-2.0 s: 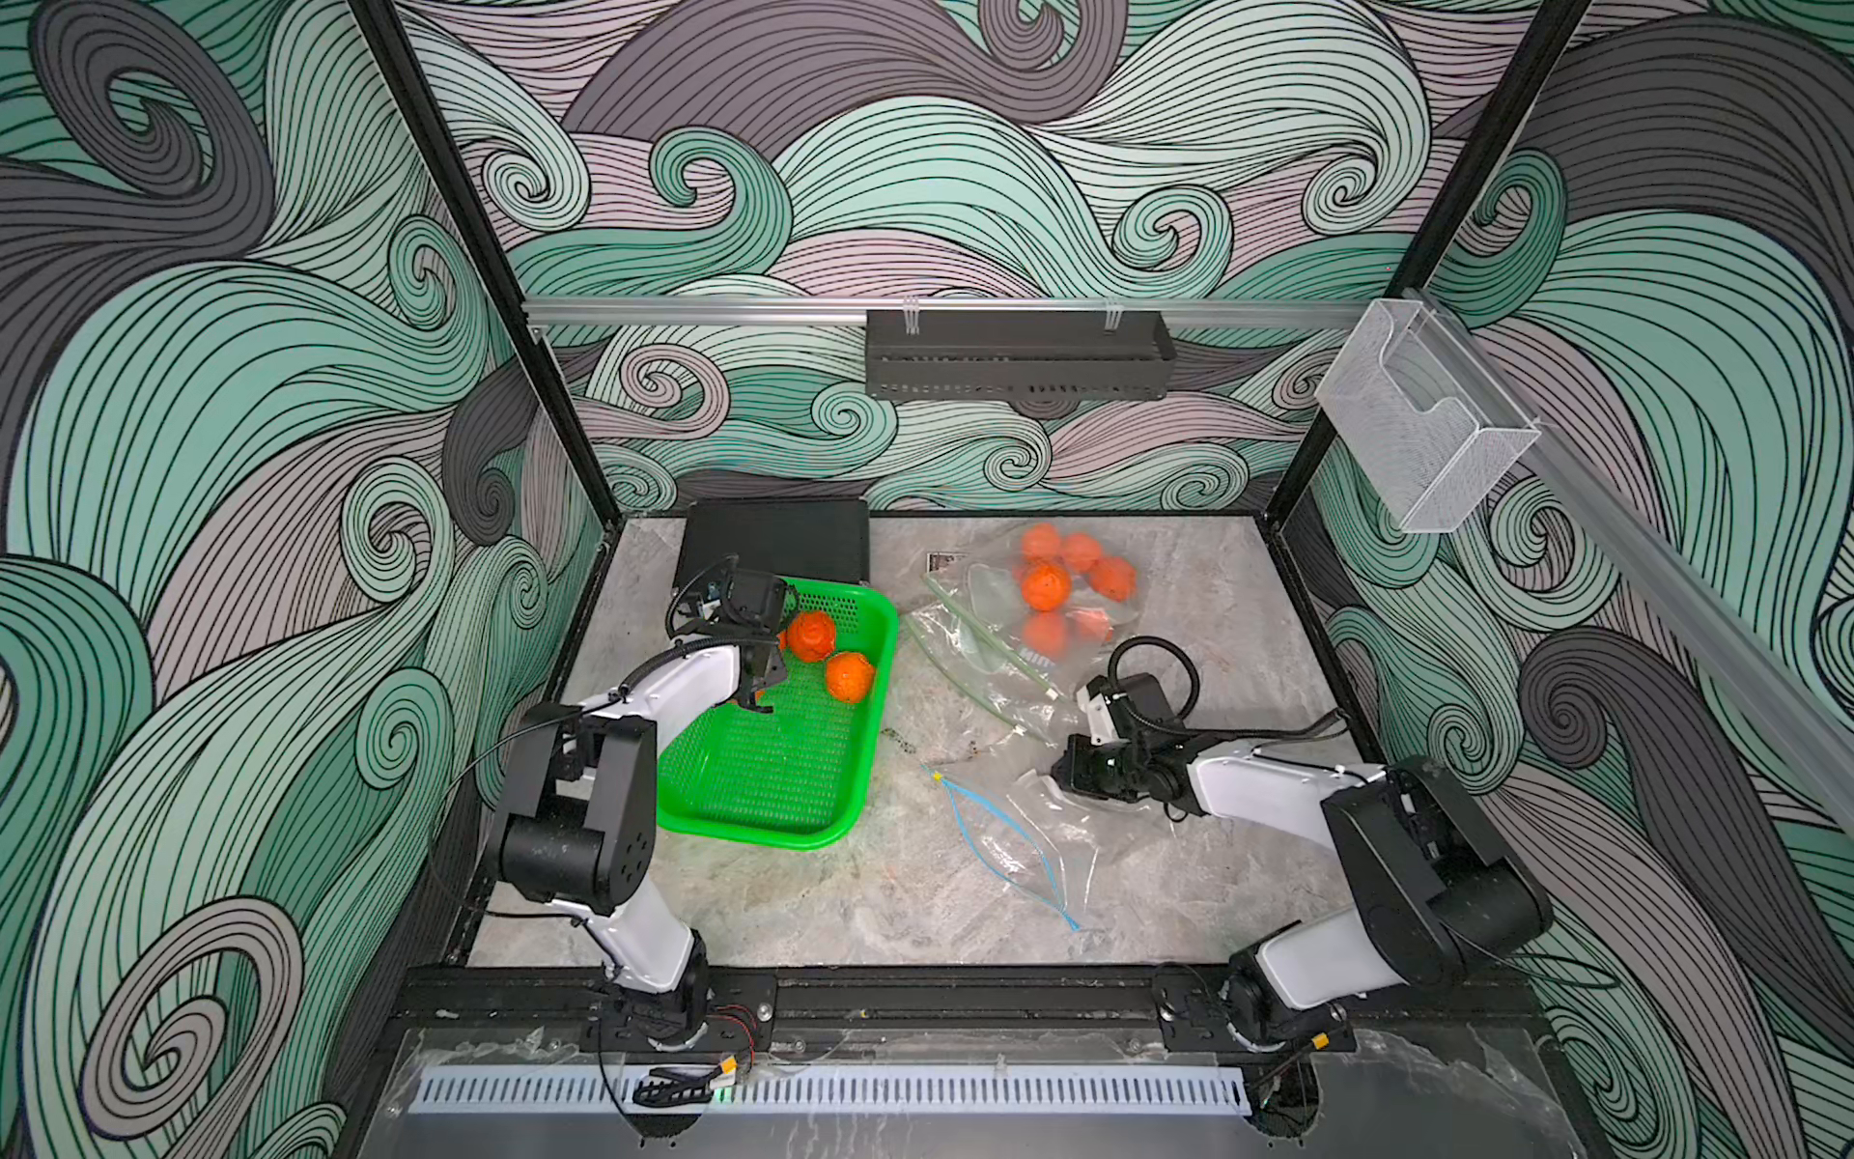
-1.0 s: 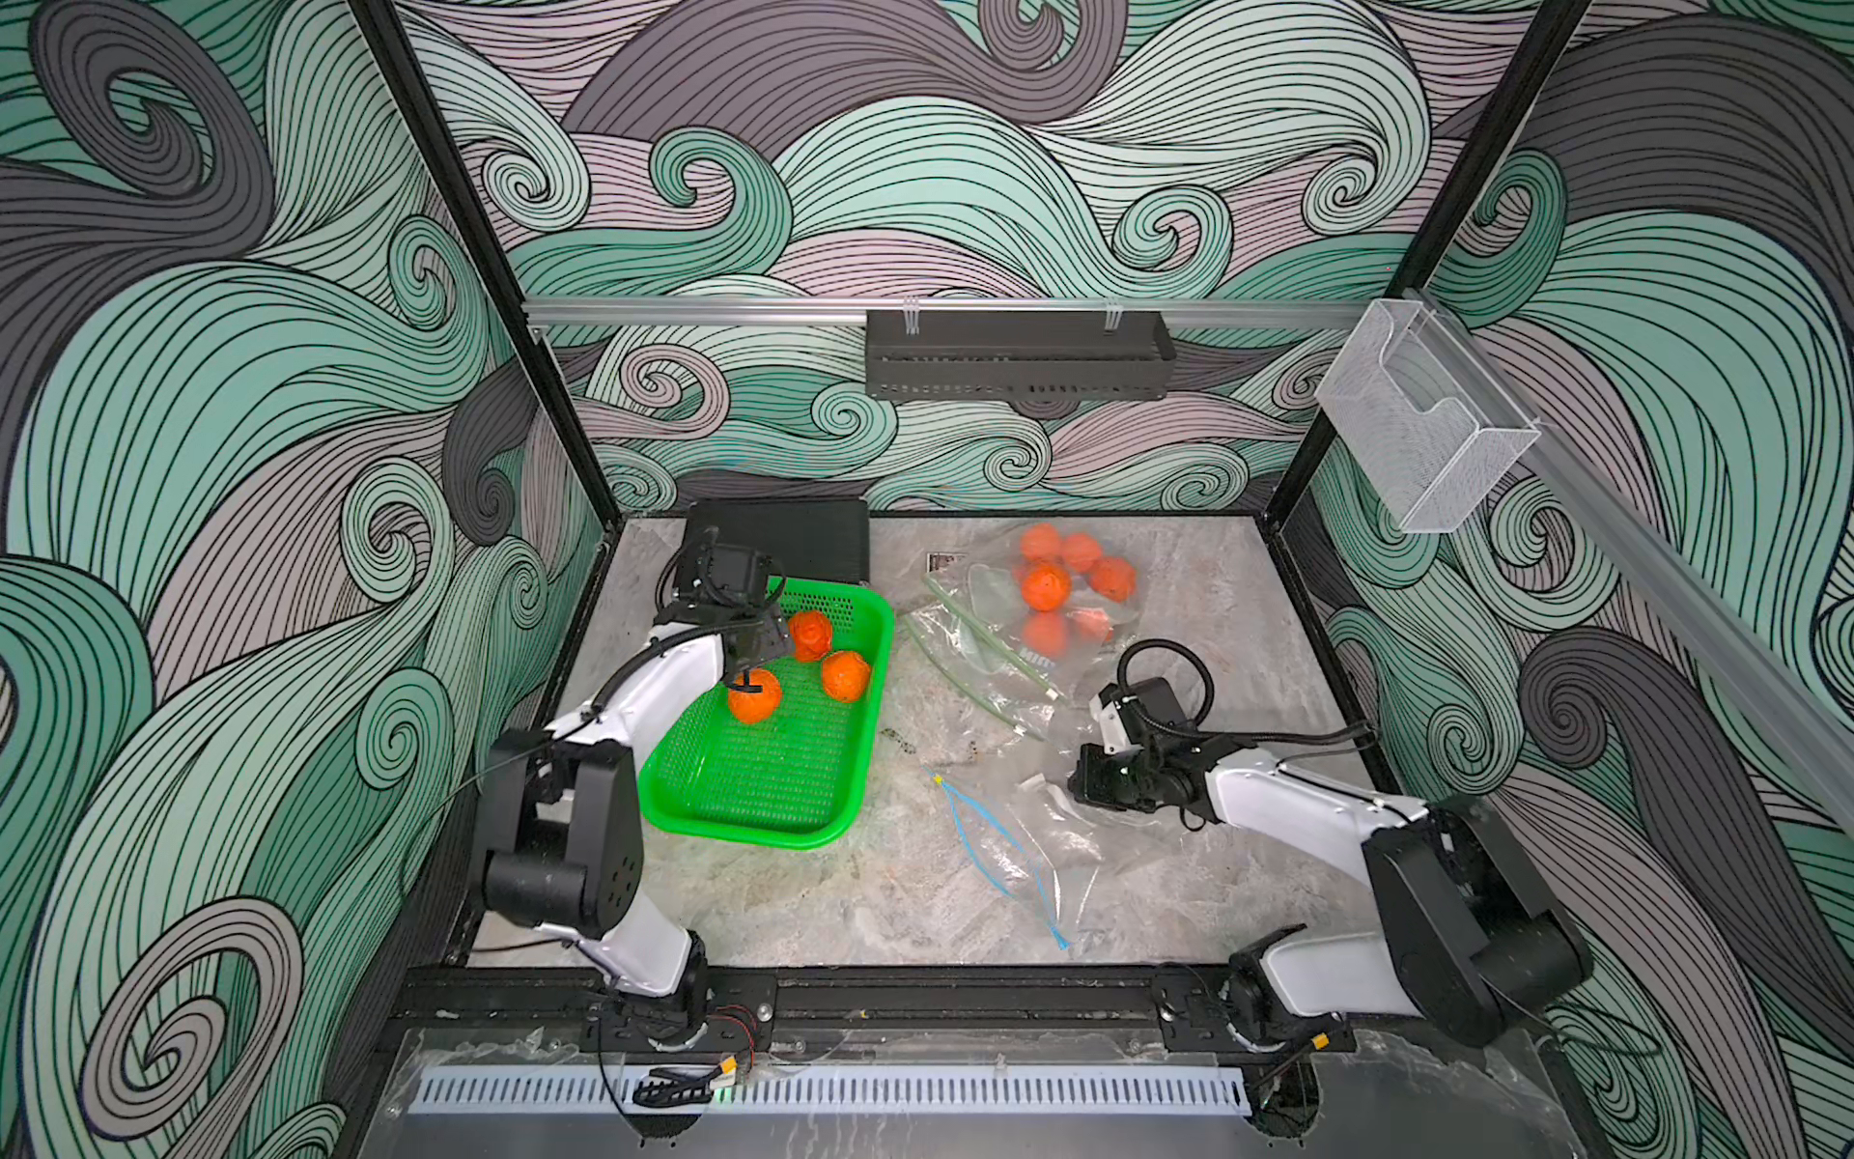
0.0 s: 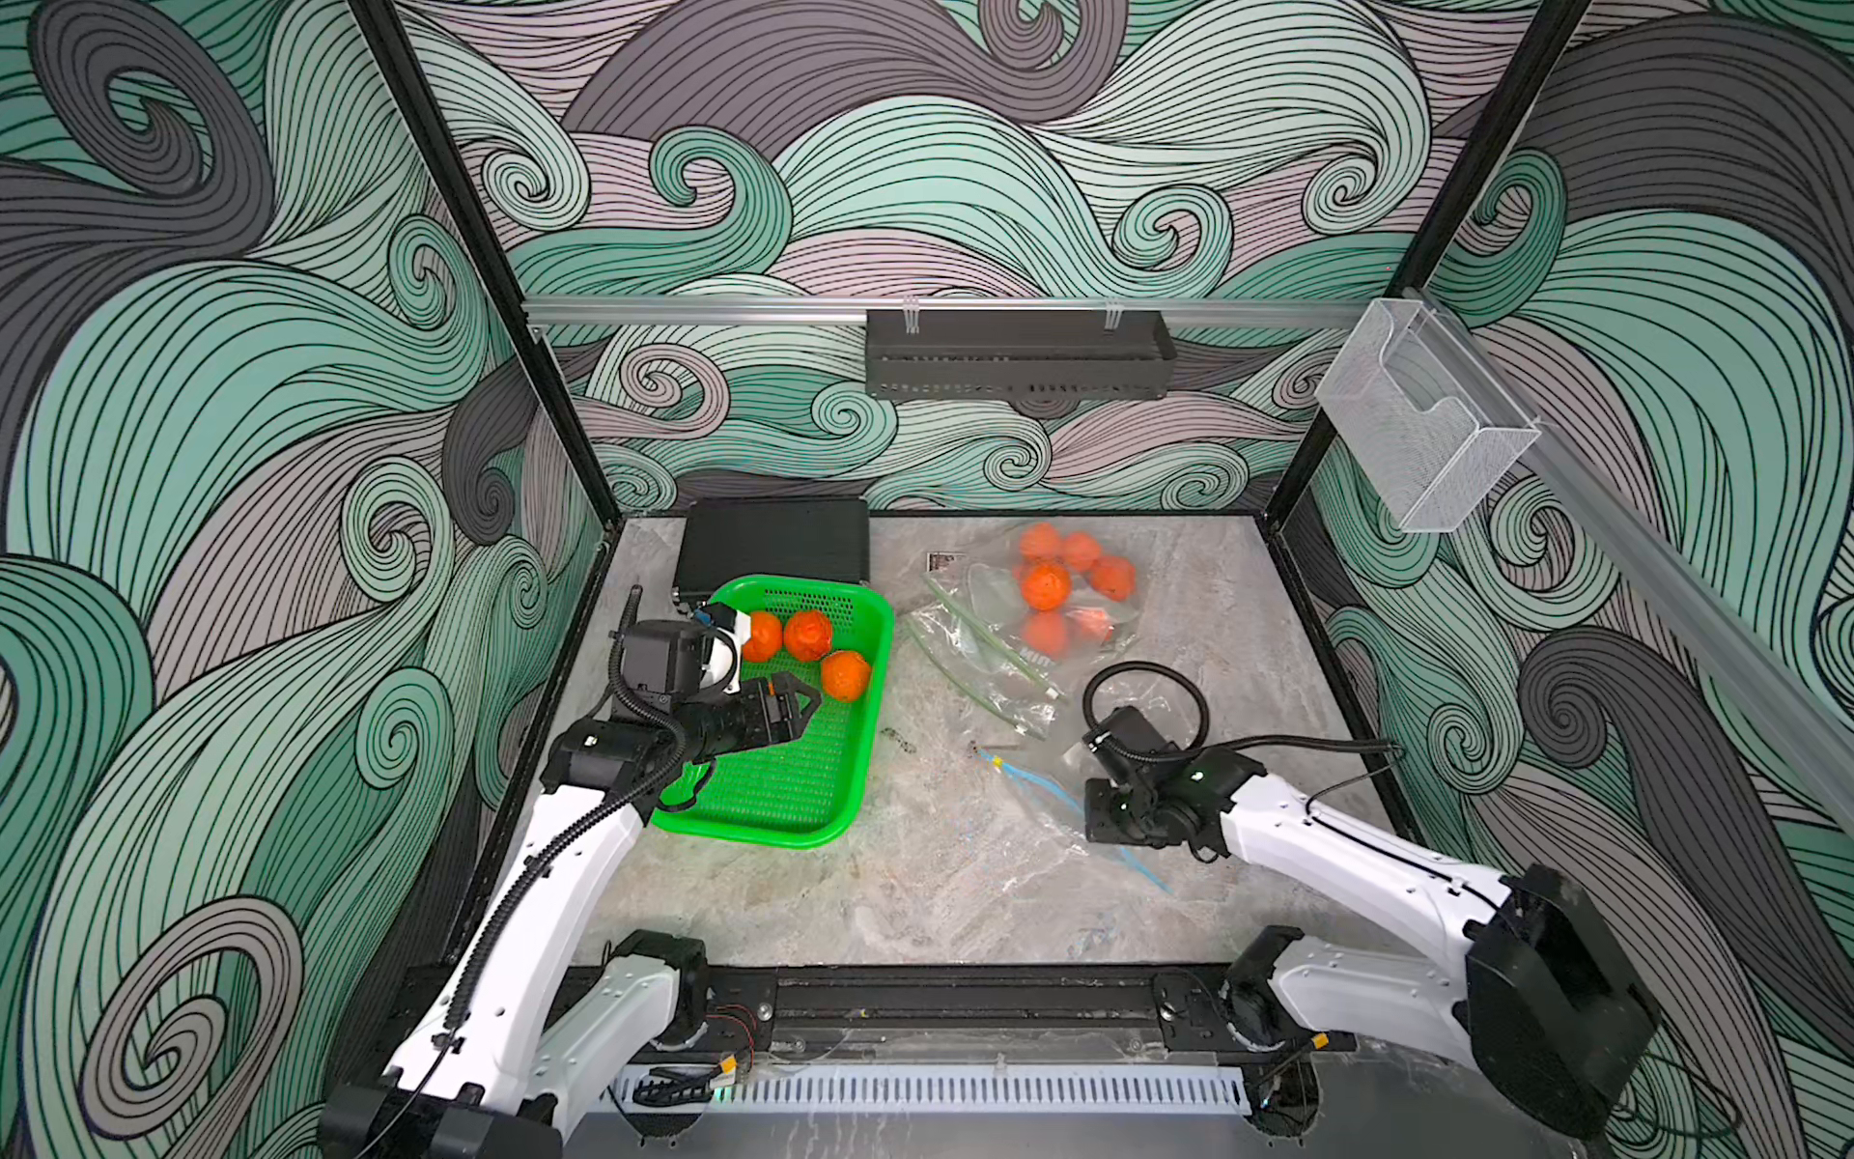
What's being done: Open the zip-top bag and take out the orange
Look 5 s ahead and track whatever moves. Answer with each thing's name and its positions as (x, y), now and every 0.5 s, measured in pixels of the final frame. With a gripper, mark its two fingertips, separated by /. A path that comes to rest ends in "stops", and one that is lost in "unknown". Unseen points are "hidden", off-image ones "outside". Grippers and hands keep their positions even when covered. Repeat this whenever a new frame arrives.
clear bag with blue zip: (1072, 834) (1136, 788) (1141, 797) stops
clear bag with green zip: (1031, 603) (1031, 603) (1031, 603) (1031, 603) (1041, 595) (1052, 587) (1065, 589) stops
robot's left gripper: (763, 710)/(816, 698) (761, 718)/(814, 709) (762, 720)/(815, 711) (762, 723)/(815, 713) (765, 722)/(818, 713) (902, 595)/(942, 636) (1058, 602)/(1057, 664) (1087, 602)/(1084, 639) (1086, 621)/(1084, 637) (1096, 629)/(1093, 648) (1095, 638)/(1094, 645)
robot's right gripper: (1101, 818)/(1105, 819) (1113, 699)/(1161, 715) (1055, 681)/(1086, 702) (1055, 671)/(1069, 685) (1058, 665)/(1059, 668) (1085, 635)/(1086, 638) (1105, 631)/(1106, 634) stops

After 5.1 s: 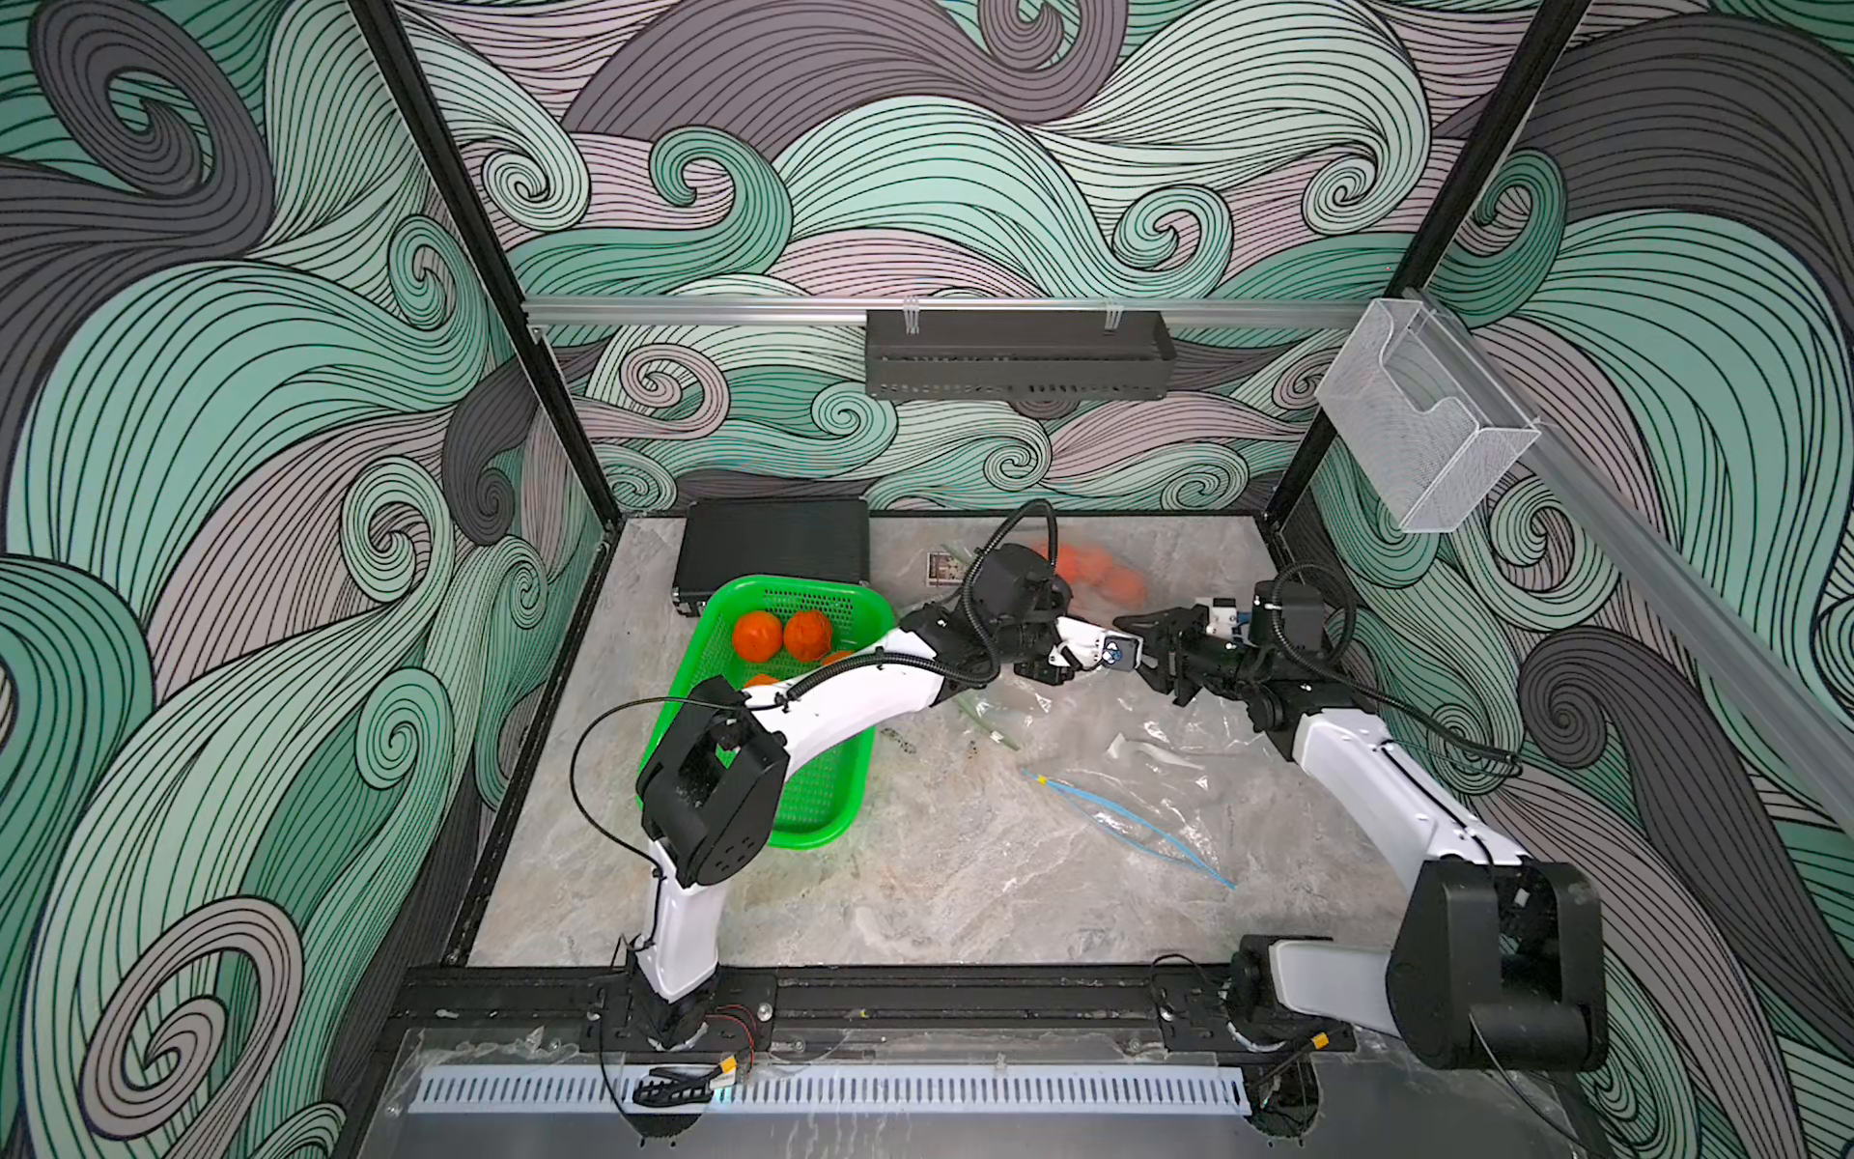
clear bag with green zip: (1075, 591) (1075, 591) (1075, 591) (1081, 593) (1089, 592) (1092, 588) (1089, 585) (1086, 582) (1098, 580) (1119, 570) (1086, 645)
orange: (1121, 585) (1121, 585) (1121, 585) (1124, 585) (1129, 585) (1133, 585) (1133, 585) (1133, 585) (1126, 588) (1106, 588) (1063, 658)
orange: (1089, 562) (1089, 562) (1089, 562) (1091, 564) (1093, 566) (1095, 568) (1095, 568) (1095, 568) (1093, 568) (1078, 573) (1061, 633)
orange: (1060, 559) (1060, 559) (1060, 559) (1057, 558) (1056, 558) (1058, 560) (1060, 562) (1057, 562) (1055, 562) (1050, 560) (1025, 619)
robot's left gripper: (1099, 631)/(1098, 638) (1098, 630)/(1098, 637) (1098, 633)/(1097, 639) (1097, 625)/(1097, 632) (1094, 609)/(1094, 615) (1025, 566)/(1025, 572) (996, 555)/(996, 561) (978, 554)/(978, 560) (1017, 529)/(1019, 534) (1129, 441)/(1132, 447) (1080, 466)/(1083, 473)
robot's right gripper: (1115, 620)/(1117, 646) (1109, 626)/(1110, 644) (1100, 632)/(1100, 638) (1108, 629)/(1108, 632) (1142, 621)/(1142, 624) (1155, 622)/(1155, 625) (1156, 622)/(1156, 625) (1157, 624)/(1157, 626) (1180, 591)/(1179, 631) (1223, 619)/(1233, 655) (1217, 619)/(1225, 650)

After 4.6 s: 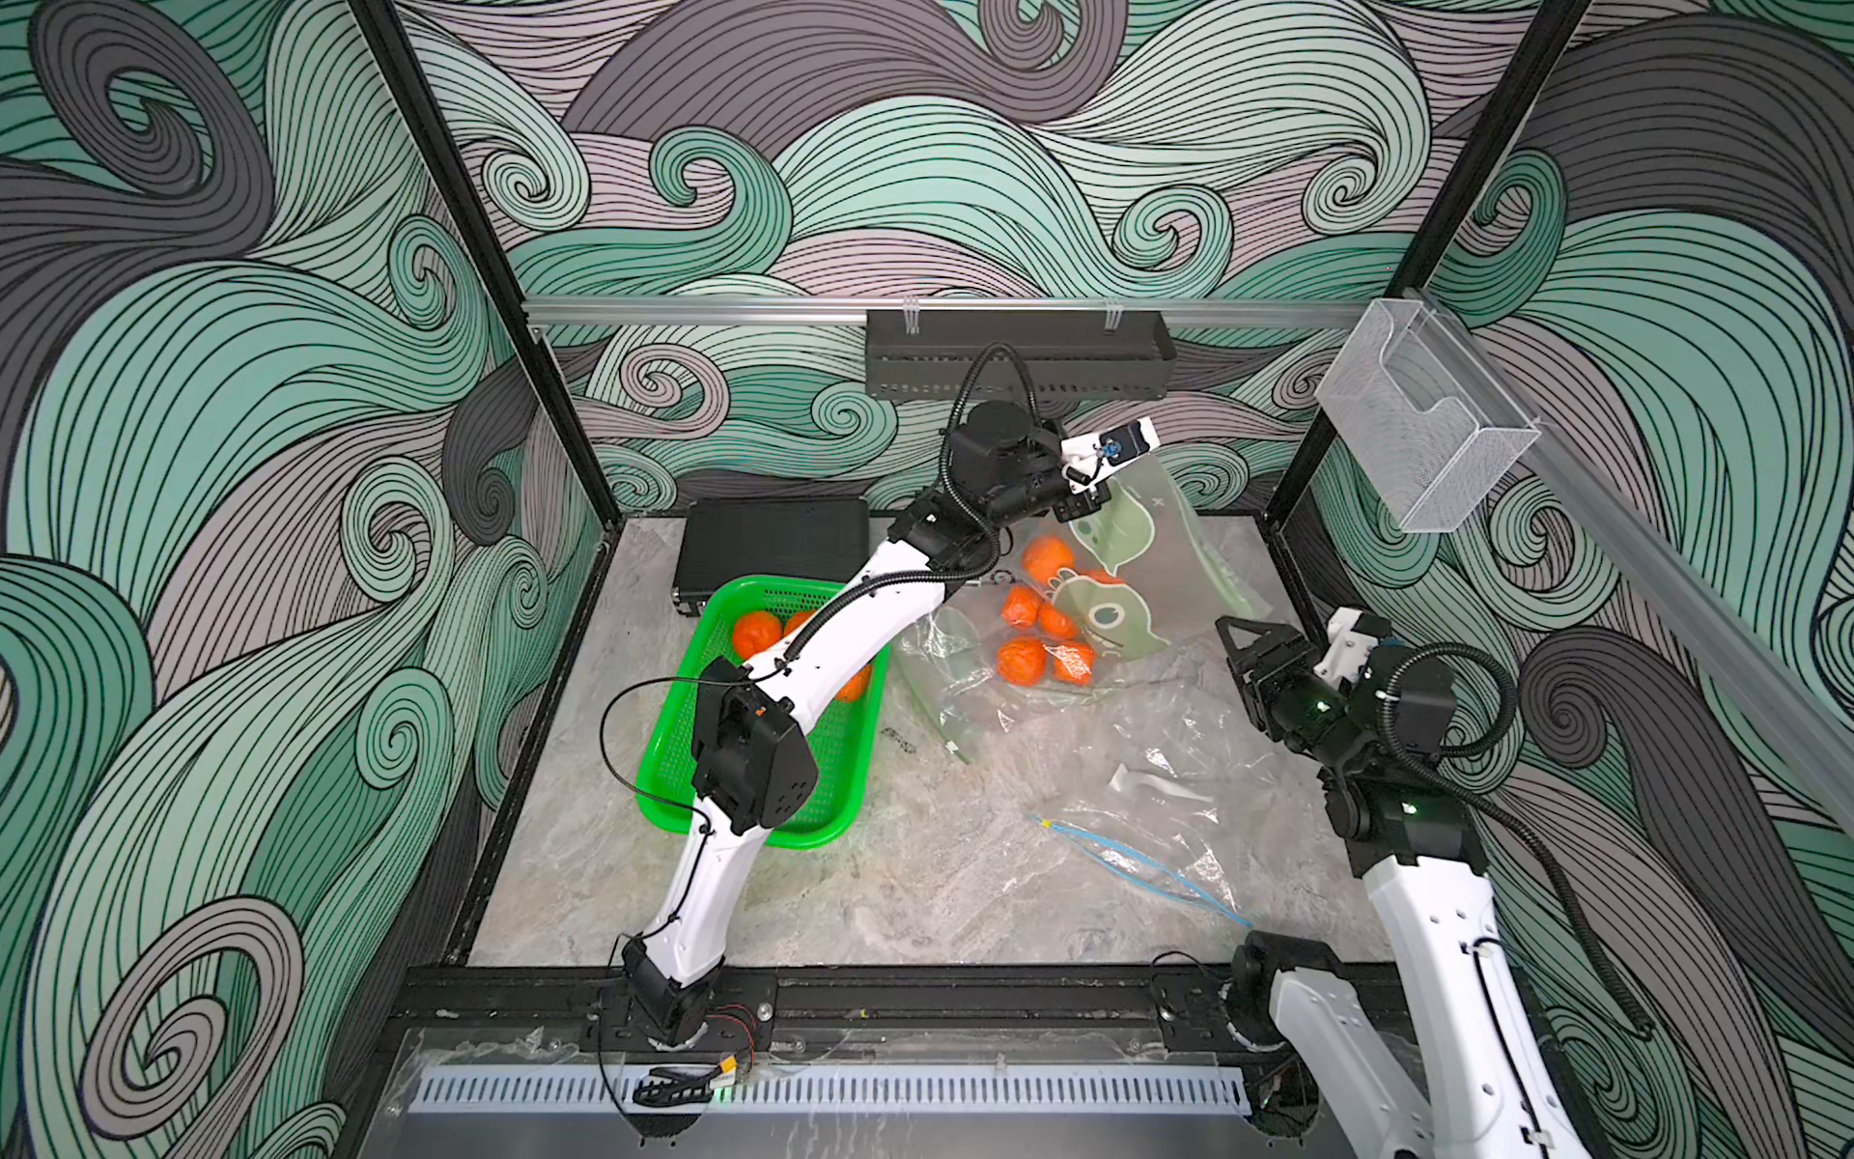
clear bag with blue zip: (1162, 823) (1165, 835) (1168, 847) (1170, 855) (1170, 855) (1173, 855) (1191, 856) (1212, 857) (1227, 858) stops
clear bag with green zip: (1124, 568) (1077, 665) (1030, 762) (993, 832) (988, 842) (995, 834) (1027, 825) (1066, 818) stops
orange: (1101, 588) (1053, 675) (1005, 762) (974, 814) (973, 814) (983, 807) (1017, 814) (1056, 824) (1073, 829) stops
orange: (1075, 574) (1057, 648) (1039, 723) (1028, 770) (1026, 771) (1032, 764) (1070, 757) (1115, 751) (1138, 752) stops
orange: (1049, 559) (1019, 634) (988, 709) (972, 755) (973, 756) (985, 740) (1021, 736) (1061, 736) (1081, 736) stops
orange: hidden hidden hidden (927, 778) (929, 779) (937, 763) (977, 763) (1026, 768) (1049, 771) stops
robot's left gripper: (1129, 436)/(1132, 442) (1037, 517)/(1040, 524) (934, 783)/(937, 789) (892, 834)/(897, 839) (891, 859)/(896, 863) (894, 862)/(898, 866) (936, 815)/(940, 820) (935, 806)/(947, 825) (912, 796)/(949, 837) (921, 897)/(945, 910) (934, 878)/(968, 892)
robot's right gripper: (1221, 619)/(1231, 655) (1215, 621)/(1224, 650) (1156, 686)/(1167, 715) (1034, 703)/(1076, 714) (1018, 729)/(1056, 735) (1019, 732)/(1022, 733) (1141, 677)/(1143, 679) (1169, 707)/(1172, 709) (1159, 737)/(1188, 761) (1155, 701)/(1196, 724) (1118, 726)/(1139, 733)

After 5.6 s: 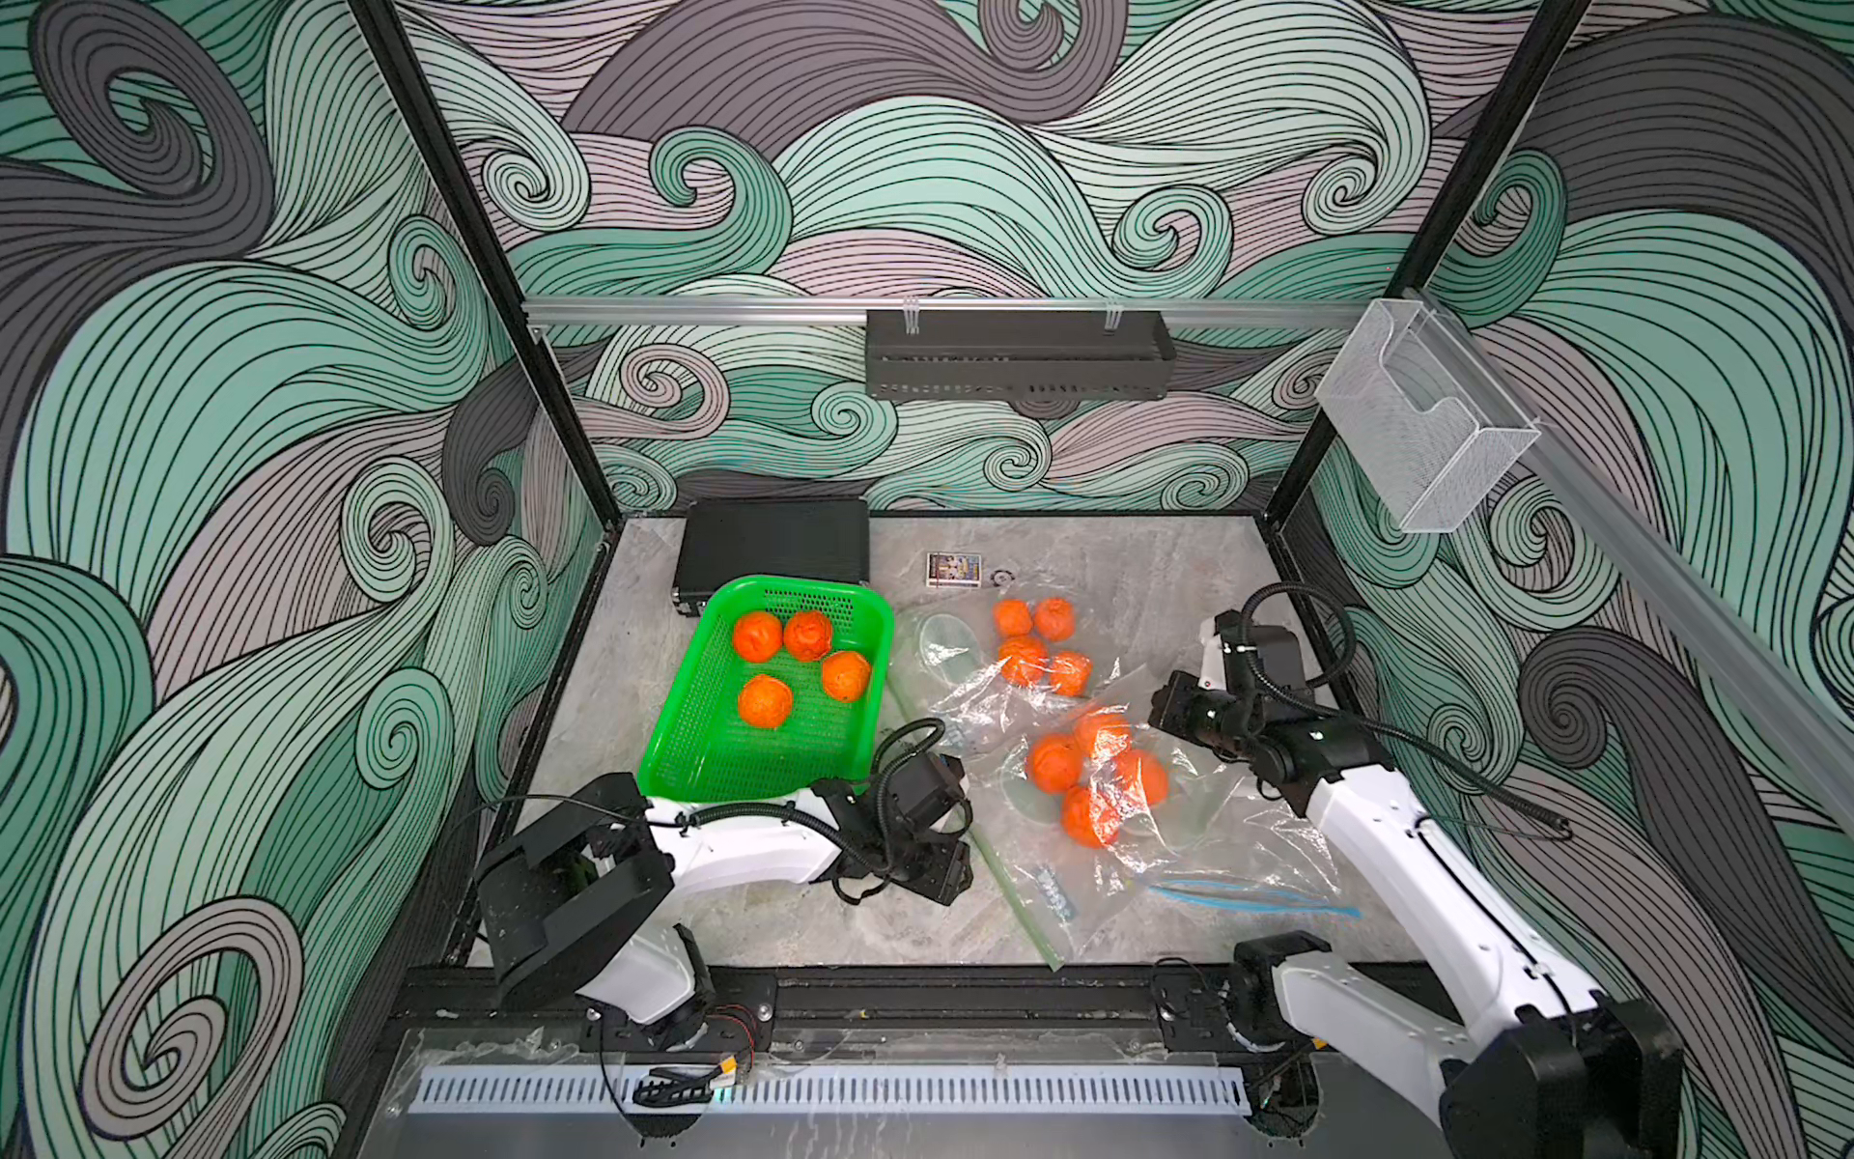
orange: (1139, 779) (1132, 792) (1130, 797) (1128, 801) (1134, 812) (1133, 807) (1130, 810) (1123, 815) stops
orange: (1101, 739) (1092, 756) (1083, 764) stops
orange: (1054, 762) (1039, 777) (1032, 784) stops
robot's left gripper: (931, 866)/(966, 880) (960, 849)/(986, 864) (955, 870)/(966, 877) (966, 864)/(978, 871) (967, 863)/(980, 870) (968, 862)/(981, 870) (967, 861)/(982, 870) (964, 862)/(985, 875) (983, 849)/(1002, 862) (1004, 847)/(1015, 856) (1014, 843)/(1027, 855)
robot's right gripper: (1154, 697)/(1157, 698) (1156, 714)/(1158, 716) (1164, 714)/(1166, 715) (1146, 706)/(1148, 707) (1153, 716)/(1157, 718) (1188, 700)/(1206, 705) (1148, 773)/(1152, 774) (1134, 795)/(1136, 796) stops

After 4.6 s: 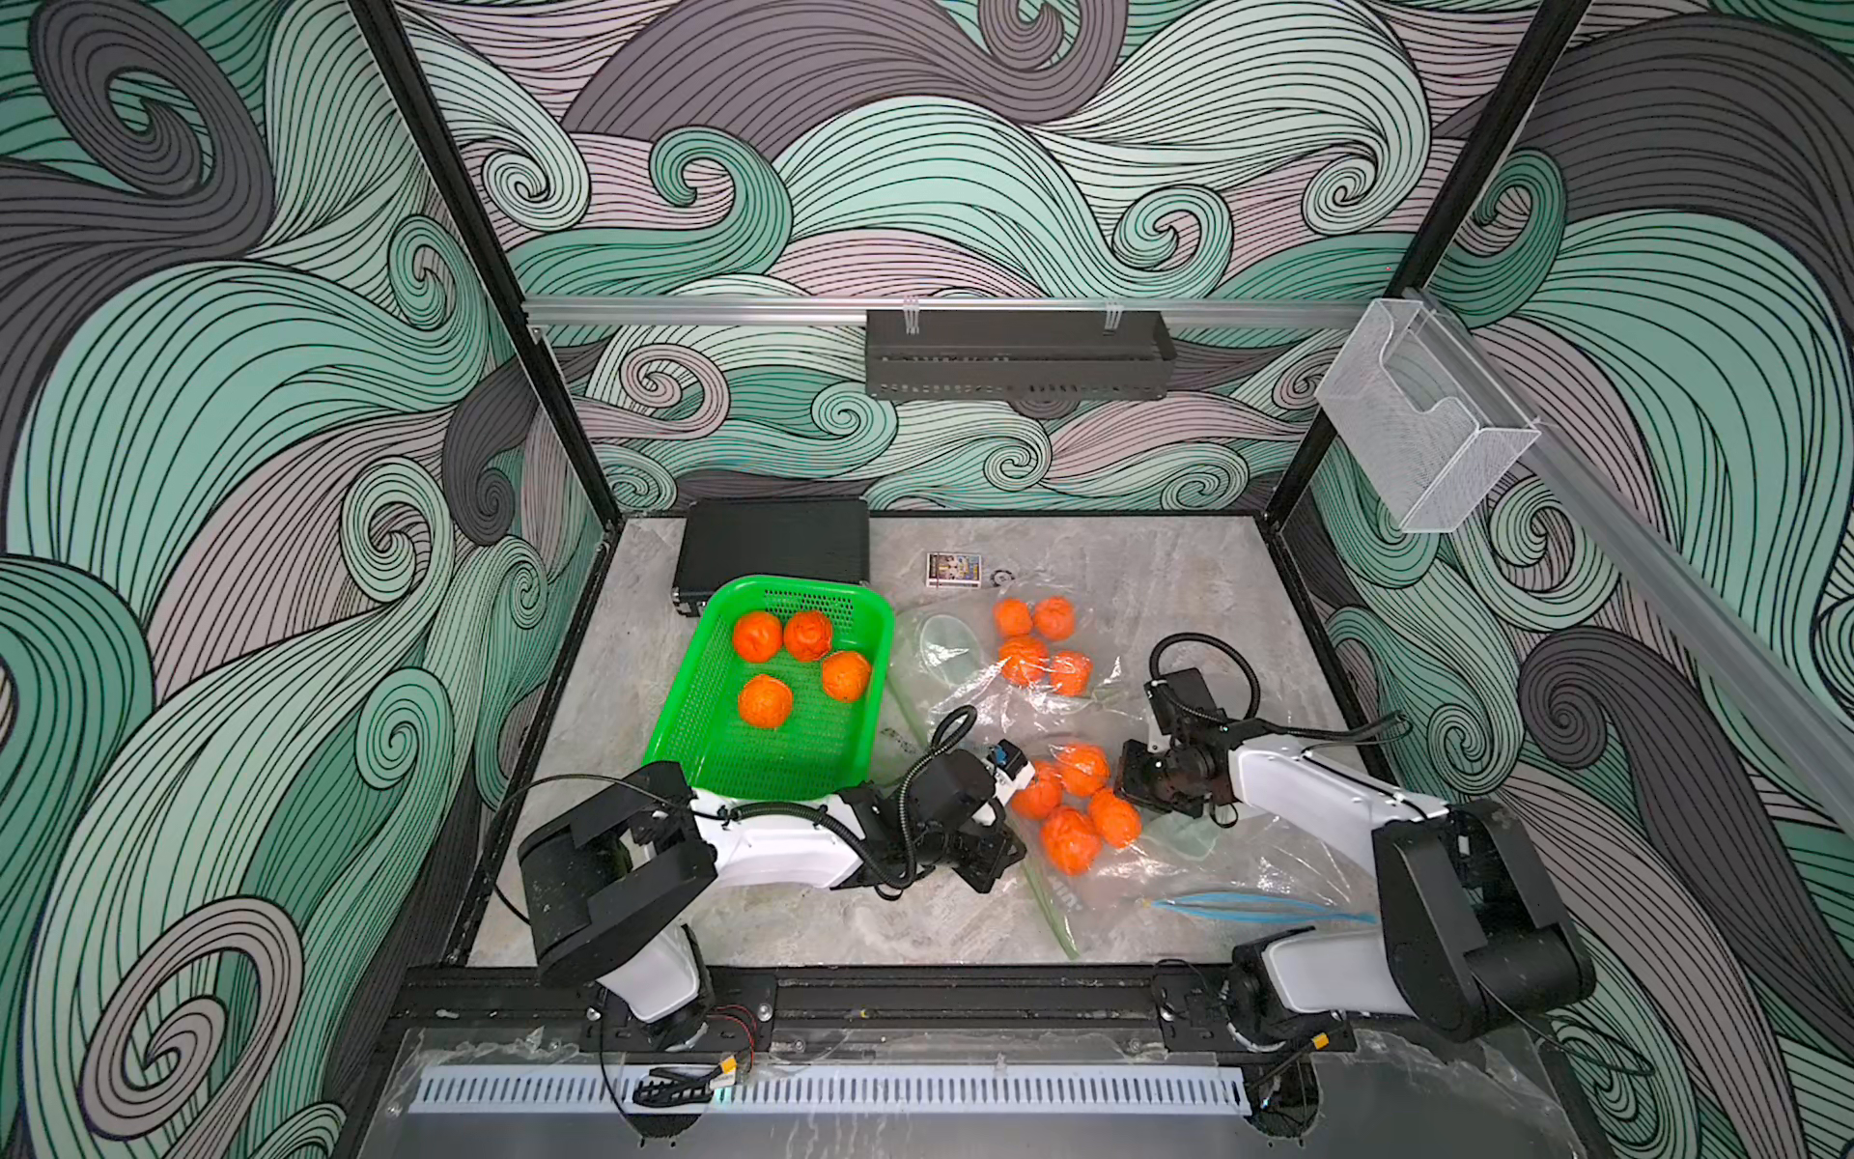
orange: (1069, 840) (1069, 840) (1067, 843) (1069, 847) (1069, 849) (1070, 849) (1075, 849) (1083, 846) (1043, 826) (963, 790) hidden
robot's left gripper: (1012, 843)/(1023, 852) (1014, 844)/(1027, 857) (1004, 834)/(1031, 864) (1022, 846)/(1045, 875) (1019, 860)/(1055, 909) (1028, 854)/(1065, 904) (1055, 817)/(1098, 873) (1052, 833)/(1086, 879) (1032, 831)/(1064, 871) (939, 822)/(976, 857) (809, 695)/(853, 697)

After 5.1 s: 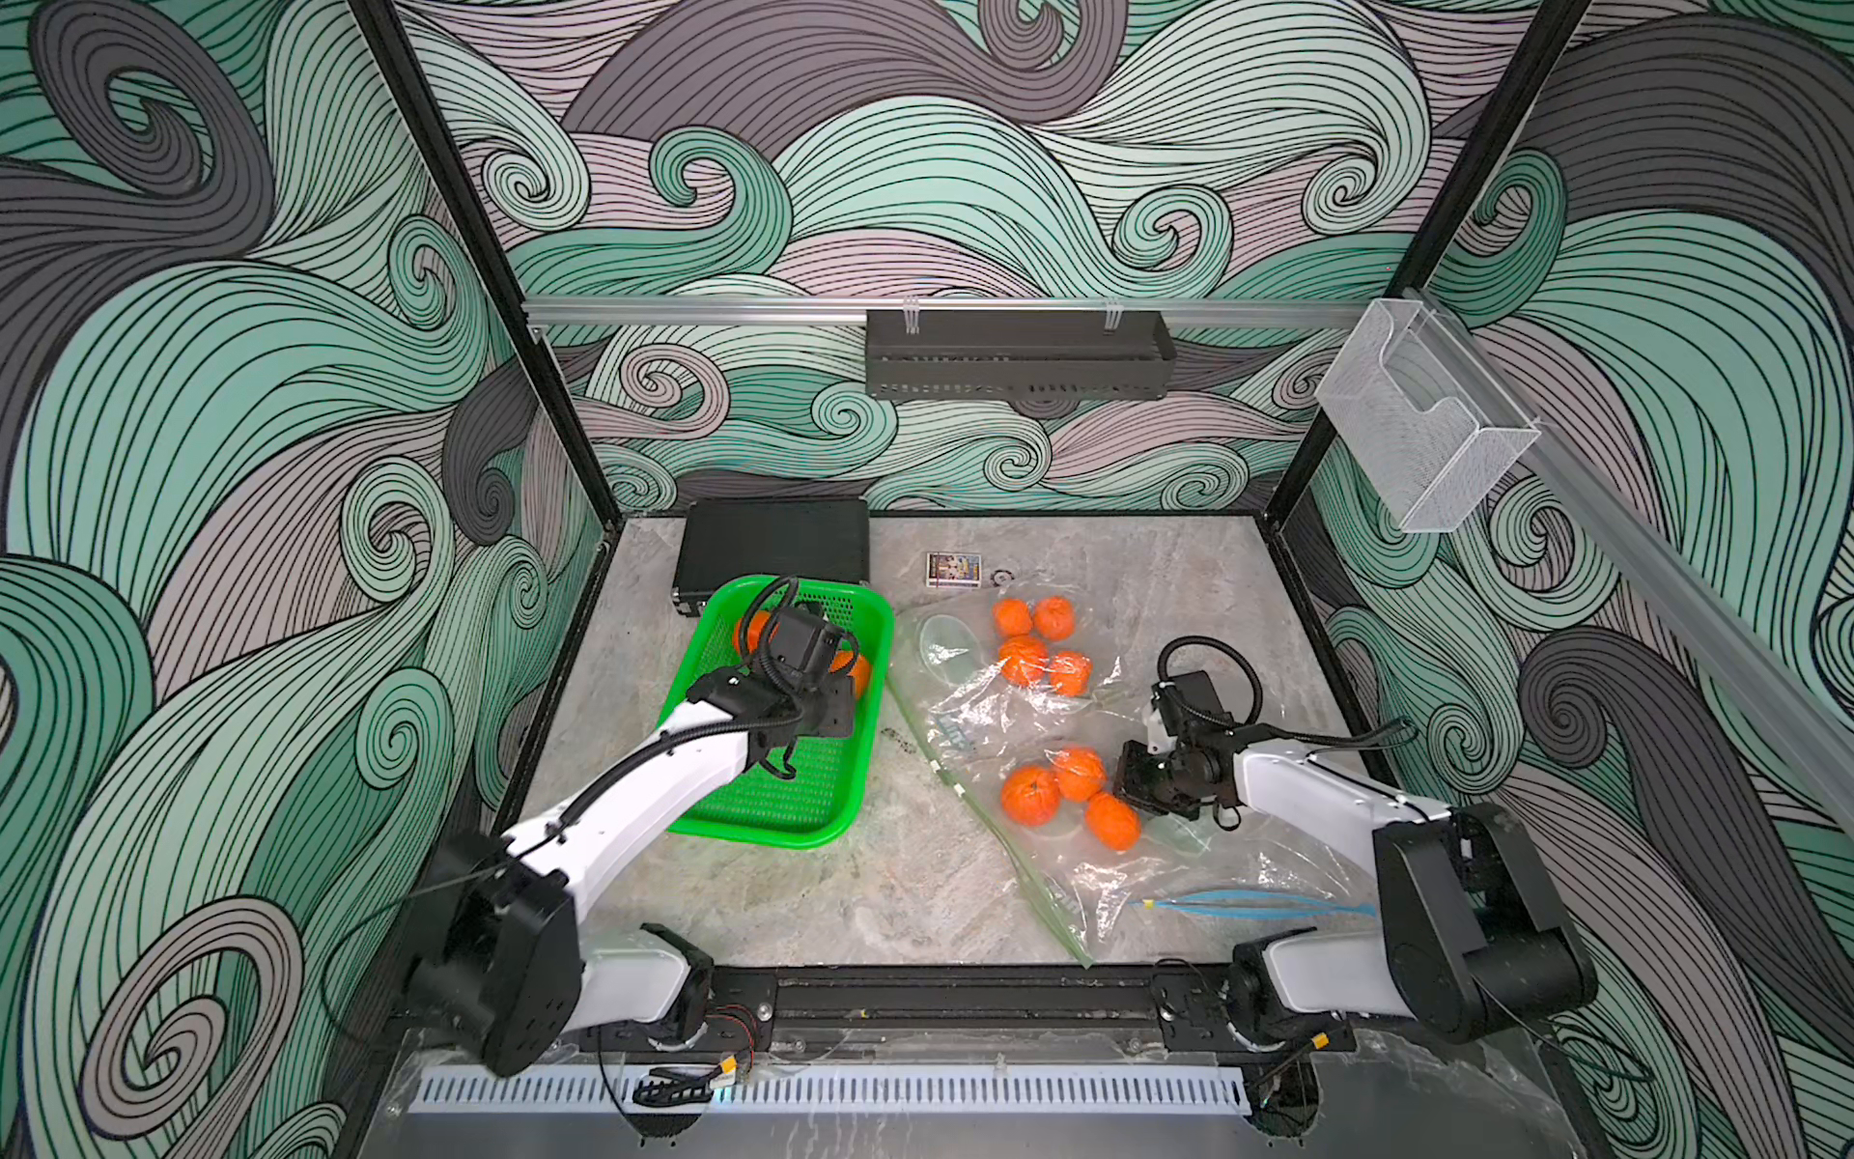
robot's left gripper: (803, 702)/(847, 703) (779, 711)/(819, 705) (764, 697)/(810, 693) (758, 659)/(814, 652) (905, 783)/(931, 791) (987, 861)/(1001, 870) (1009, 853)/(1014, 856) (1027, 896)/(1030, 899) (1033, 905)/(1035, 908) (1019, 878)/(1026, 884) (1004, 844)/(1015, 854)

